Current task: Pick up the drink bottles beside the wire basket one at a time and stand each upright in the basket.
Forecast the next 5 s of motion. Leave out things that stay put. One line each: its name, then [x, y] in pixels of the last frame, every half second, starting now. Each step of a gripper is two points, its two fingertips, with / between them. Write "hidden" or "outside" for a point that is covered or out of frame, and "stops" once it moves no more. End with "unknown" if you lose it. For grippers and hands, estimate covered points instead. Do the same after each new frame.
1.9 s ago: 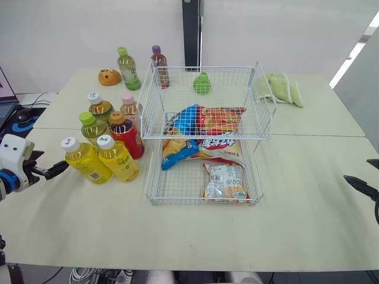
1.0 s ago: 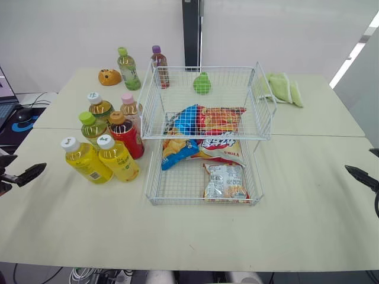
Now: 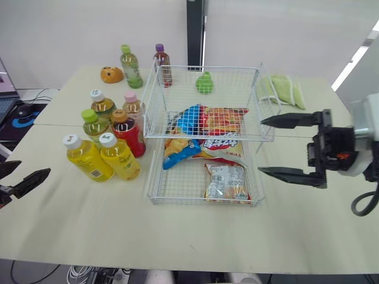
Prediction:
yellow drink bottle with white cap and barcode label: [91, 160] [93, 159] [96, 157] [95, 159] [92, 163] [84, 97] [104, 32] [219, 42] [245, 65] stops
pale green tea bottle with green cap: [101, 133] [103, 132] [106, 132] [107, 131] [107, 131] [111, 129] [115, 127] [110, 128] hidden hidden [105, 131]
amber tea bottle with dark green label and white cap: [107, 113] [109, 112] [112, 112] [113, 111] [113, 111] [118, 109] [122, 107] [116, 108] [111, 110] stops
yellow juice bottle with white cap and fruit label: [120, 157] [122, 157] [124, 156] [125, 156] [125, 156] [129, 154] [132, 152] [129, 153] hidden hidden [125, 155]
red-labelled tea bottle with orange cap: [129, 135] [131, 134] [133, 133] [134, 133] [134, 133] [138, 131] [142, 130] [139, 131] hidden hidden [134, 133]
left gripper: [22, 161]/[51, 169] [41, 147]/[70, 154] [59, 133]/[90, 140] [70, 131]/[95, 135] [75, 136]/[91, 138] [57, 69]/[75, 69] [74, 0]/[94, 0] [225, 4]/[239, 7] [246, 21]/[261, 32] [208, 11]/[224, 21] [170, 2]/[186, 10]
right gripper: [261, 122]/[258, 169] [251, 129]/[251, 175] [241, 136]/[245, 180] [238, 138]/[243, 182] [240, 137]/[243, 180] [259, 114]/[258, 156] [287, 92]/[279, 133] [325, 94]/[306, 131] [345, 89]/[318, 120] [339, 91]/[313, 124] [333, 93]/[309, 128]

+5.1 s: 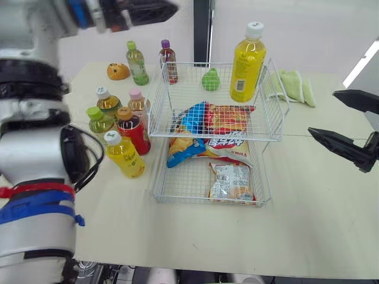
yellow drink bottle with white cap and barcode label: [247, 65] [247, 65] [252, 68] [249, 67] [249, 67] [249, 67] [249, 67] [249, 67] [261, 68] stops
pale green tea bottle with green cap: [105, 131] [107, 130] [113, 128] [109, 129] [109, 129] [109, 129] [109, 129] [101, 137] [78, 75] [159, 15] [220, 54]
amber tea bottle with dark green label and white cap: [111, 111] [113, 110] [119, 108] [115, 109] [115, 109] [115, 109] [115, 109] [113, 109] [123, 106] [121, 105] hidden
yellow juice bottle with white cap and fruit label: [125, 155] [126, 154] [131, 152] [127, 153] [127, 153] [127, 153] [127, 153] [126, 154] [135, 150] stops
red-labelled tea bottle with orange cap: [134, 133] [135, 132] [140, 130] [136, 131] [136, 131] [136, 131] [136, 131] [135, 131] [144, 128] stops
left gripper: [163, 0]/[179, 8] [37, 49]/[66, 62] [24, 130]/[52, 137] [57, 124]/[87, 130] [73, 105]/[103, 112] [83, 104]/[111, 110] [97, 105]/[116, 110] [94, 111]/[107, 115] [66, 29]/[82, 38] [151, 0]/[169, 0] [229, 11]/[242, 22]
right gripper: [332, 93]/[308, 129] [269, 98]/[262, 144] [243, 105]/[240, 148] [242, 107]/[240, 150] [242, 108]/[240, 150] [242, 108]/[239, 150] [242, 107]/[238, 149] [250, 100]/[243, 142] [280, 96]/[270, 137] [303, 95]/[287, 134] [317, 90]/[296, 125]

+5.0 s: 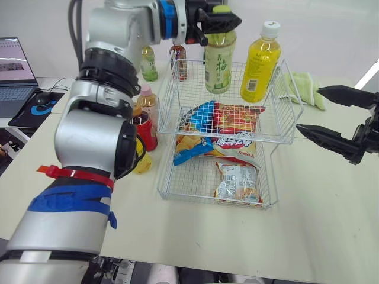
yellow drink bottle with white cap and barcode label: [261, 66] [258, 66] [253, 66] [252, 67] stops
pale green tea bottle with green cap: [220, 53] [223, 62] [219, 63] stops
left gripper: [229, 10]/[242, 21] [227, 17]/[241, 27] [193, 6]/[212, 7] [131, 54]/[155, 57] [70, 102]/[99, 107] [40, 122]/[72, 128] [42, 118]/[74, 124] [52, 108]/[83, 116] [81, 82]/[108, 88] [99, 82]/[124, 86] [107, 85]/[122, 88]
right gripper: [317, 91]/[296, 125] [324, 82]/[300, 116] [320, 83]/[297, 118] [293, 96]/[275, 132] [267, 108]/[253, 146] [249, 114]/[236, 152] [246, 110]/[232, 147] [243, 107]/[229, 143] [241, 105]/[225, 142] stops

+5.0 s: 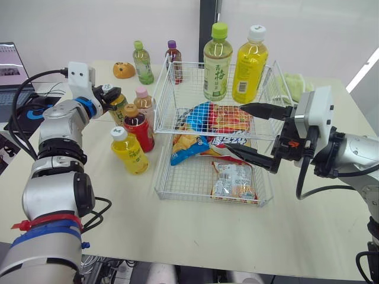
yellow drink bottle with white cap and barcode label: [250, 68] [251, 68] [252, 68] [253, 68] [253, 68] [249, 68] [242, 67] stops
amber tea bottle with dark green label and white cap: [118, 108] [138, 81] [158, 55] [178, 28] [192, 59] [191, 59] [185, 60] [188, 62] [190, 63] [187, 63] [187, 63]
left gripper: [107, 85]/[121, 88] [132, 57]/[146, 59] [156, 28]/[171, 29] [181, 0]/[195, 0] [193, 16]/[207, 29] [176, 3]/[198, 14] [110, 0]/[135, 8] [57, 76]/[82, 93] [82, 127]/[110, 138] [106, 118]/[137, 125] [116, 122]/[140, 128]
right gripper: [239, 107]/[224, 144] [253, 104]/[237, 140] [268, 101]/[251, 137] [282, 98]/[264, 134] [290, 93]/[269, 127] [301, 89]/[276, 123] [298, 81]/[274, 118] [256, 99]/[249, 143] [241, 110]/[240, 155] [241, 112]/[240, 156] [240, 114]/[239, 157]

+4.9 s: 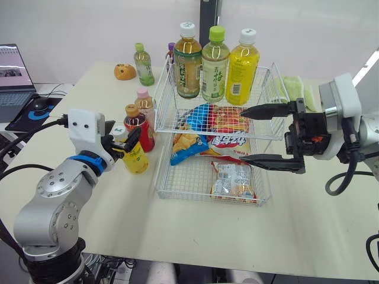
yellow juice bottle with white cap and fruit label: [130, 151] [130, 151] [102, 128] [77, 59] [179, 60] [241, 64] [242, 70] [243, 77] [244, 80] stops
left gripper: [115, 121]/[141, 128] [121, 126]/[134, 128] [91, 93]/[108, 101] [50, 0]/[69, 3] [176, 4]/[193, 13] [240, 6]/[257, 17] [211, 4]/[230, 10] [183, 1]/[203, 3] [105, 36]/[128, 50] [75, 100]/[100, 111] [109, 104]/[135, 109]
right gripper: [240, 114]/[239, 158] [241, 111]/[240, 155] [249, 102]/[248, 146] [270, 93]/[266, 135] [290, 96]/[278, 135] [302, 97]/[285, 135] [303, 96]/[285, 135] [303, 95]/[285, 135] [274, 100]/[260, 142] [249, 104]/[240, 148] [233, 117]/[226, 159]

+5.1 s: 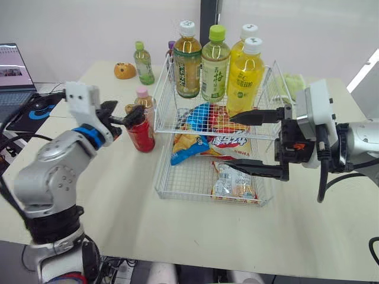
yellow drink bottle with white cap and barcode label: [242, 67] [242, 67] [242, 67] [245, 66] [250, 66] [250, 66] [250, 66] [247, 65] stops
red-labelled tea bottle with orange cap: [139, 129] [139, 129] [138, 130] [102, 110] [126, 43] [187, 49] [210, 71] [216, 81] stops
left gripper: [118, 101]/[144, 106] [128, 105]/[153, 111] [129, 106]/[142, 109] [90, 78]/[105, 83] [111, 0]/[129, 0] [187, 8]/[204, 12] [216, 28]/[231, 41] [194, 14]/[212, 21] [158, 18]/[179, 20] [134, 48]/[157, 53] [111, 79]/[135, 87]
right gripper: [230, 120]/[224, 162] [230, 120]/[224, 162] [230, 118]/[224, 160] [256, 99]/[248, 139] [273, 100]/[263, 139] [286, 99]/[273, 136] [292, 98]/[277, 134] [293, 97]/[277, 135] [284, 100]/[269, 140] [269, 107]/[256, 147] [253, 113]/[243, 154]

